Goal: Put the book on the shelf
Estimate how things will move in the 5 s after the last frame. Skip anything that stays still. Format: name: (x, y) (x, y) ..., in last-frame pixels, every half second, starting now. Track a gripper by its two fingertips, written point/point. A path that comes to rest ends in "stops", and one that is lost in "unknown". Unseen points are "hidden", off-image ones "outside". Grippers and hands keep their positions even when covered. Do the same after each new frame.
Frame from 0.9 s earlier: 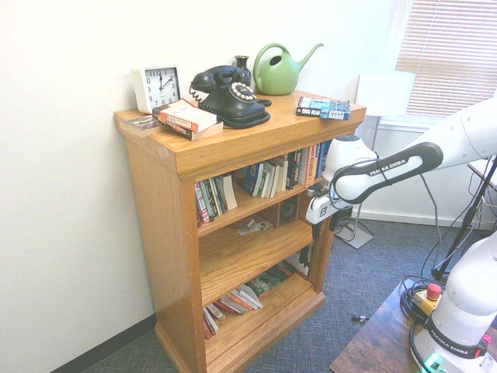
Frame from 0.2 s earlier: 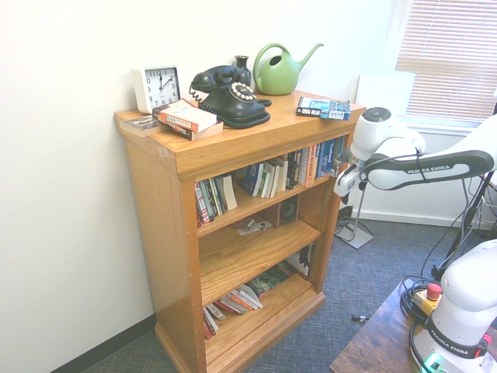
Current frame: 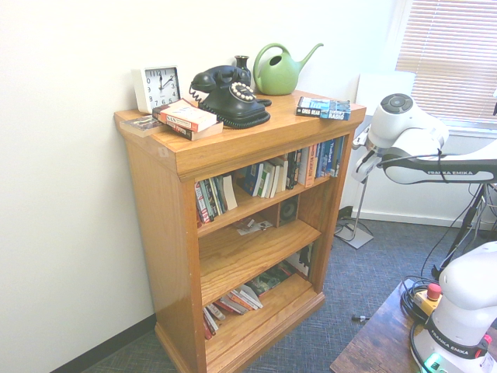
blue paperback book: (323, 108) (323, 108) (323, 108) (323, 108) (323, 108) (323, 108) (323, 109) (329, 120) (335, 134) (335, 159) (316, 176)
Franka robot gripper: (360, 180)/(374, 163) (361, 140)/(368, 119) (352, 129)/(355, 106) (345, 126)/(348, 103) (335, 124)/(339, 100) (334, 120)/(337, 103) (333, 116)/(335, 106) (338, 127)/(341, 119) (343, 141)/(346, 134) (342, 166)/(346, 159) (323, 185)/(327, 178)

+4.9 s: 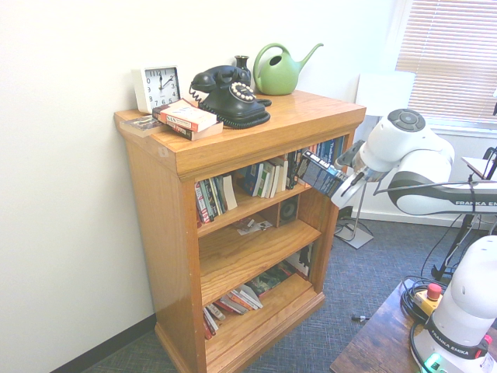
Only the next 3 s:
blue paperback book: (322, 174) (296, 184) (273, 183) (259, 183) (255, 183) (250, 183) (247, 183)
Franka robot gripper: (328, 183)/(332, 176) (302, 192)/(307, 186) (277, 190)/(282, 183) (263, 190)/(268, 183) (257, 189)/(262, 183) (251, 189)/(256, 183) (247, 189)/(252, 183)

